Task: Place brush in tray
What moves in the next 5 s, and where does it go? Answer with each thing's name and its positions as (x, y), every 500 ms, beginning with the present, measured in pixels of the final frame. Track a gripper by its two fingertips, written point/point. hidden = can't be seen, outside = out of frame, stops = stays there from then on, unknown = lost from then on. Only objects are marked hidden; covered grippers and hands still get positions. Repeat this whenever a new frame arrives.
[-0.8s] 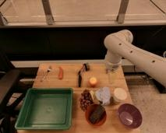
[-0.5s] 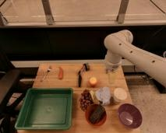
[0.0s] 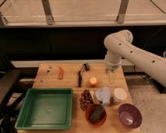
robot's right gripper: (112, 85)/(105, 71) (112, 85)/(105, 71) (112, 85)/(105, 71) (112, 85)/(105, 71) (107, 81)/(94, 70) (98, 79)/(85, 70) (94, 79)/(82, 72) (91, 81)/(79, 73) (91, 81)/(78, 73) (85, 78)/(73, 71) (84, 79)/(72, 73)

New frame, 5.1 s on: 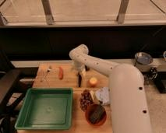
black-handled dish brush: (82, 74) (82, 74) (82, 74) (81, 71) (79, 67) (70, 63) (64, 60) (64, 60) (54, 64) (47, 73) (44, 79)
robot's right gripper: (84, 79)/(72, 73) (83, 81)/(73, 76) (80, 80)/(76, 79) (79, 80)/(76, 78) (78, 73)/(74, 71) (72, 65)/(68, 63) (64, 67)/(59, 65) (64, 67)/(59, 65) (57, 70)/(52, 69) (51, 79)/(46, 80) (49, 86)/(43, 87)

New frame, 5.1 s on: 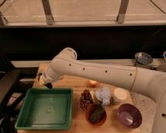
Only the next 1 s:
black-handled dish brush: (44, 79) (42, 81) (36, 95)
robot's right gripper: (49, 86)/(44, 87) (47, 87)/(42, 89) (42, 99)/(36, 104)

